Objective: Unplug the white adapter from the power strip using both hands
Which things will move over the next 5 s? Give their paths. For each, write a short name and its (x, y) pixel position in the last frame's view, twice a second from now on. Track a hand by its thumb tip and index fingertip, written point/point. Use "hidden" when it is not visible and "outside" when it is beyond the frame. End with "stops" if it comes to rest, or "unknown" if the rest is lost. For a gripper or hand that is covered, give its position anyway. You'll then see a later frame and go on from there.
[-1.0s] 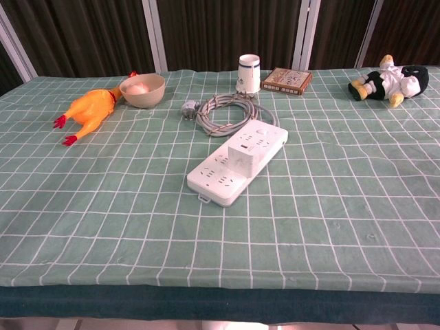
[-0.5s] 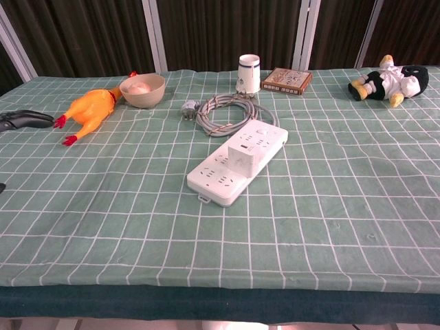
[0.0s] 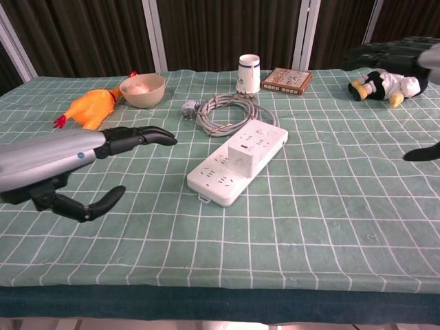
left robot hand: (123, 188)/(176, 142) (170, 190)/(213, 155) (191, 199)/(231, 168) (191, 211)/(231, 181) (191, 218)/(232, 189) (191, 222)/(233, 193) (191, 224)/(233, 195) (191, 224)/(233, 196) stops
right robot hand: (405, 157)/(343, 67) (314, 176)/(242, 112) (287, 182)/(220, 128) (273, 187)/(208, 137) (264, 193)/(202, 146) (255, 188)/(202, 149) (256, 180)/(212, 151) (256, 179)/(216, 153) (254, 179)/(225, 160) (254, 179)/(228, 161) (254, 178)/(228, 161)

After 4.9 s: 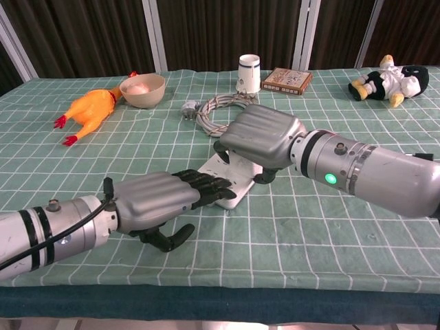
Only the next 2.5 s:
white cube adapter: (245, 159) (244, 155) (242, 148) (299, 132) (345, 149) (368, 164)
left robot hand: (192, 227)/(236, 197) (194, 227)/(237, 197) (196, 227)/(239, 198) (193, 182)/(236, 145) (187, 176)/(229, 136) (184, 180)/(225, 140)
right robot hand: (254, 179)/(228, 162) (254, 176)/(227, 159) (250, 171)/(224, 149) (308, 154)/(278, 133) (357, 169)/(322, 151) (384, 183)/(344, 168)

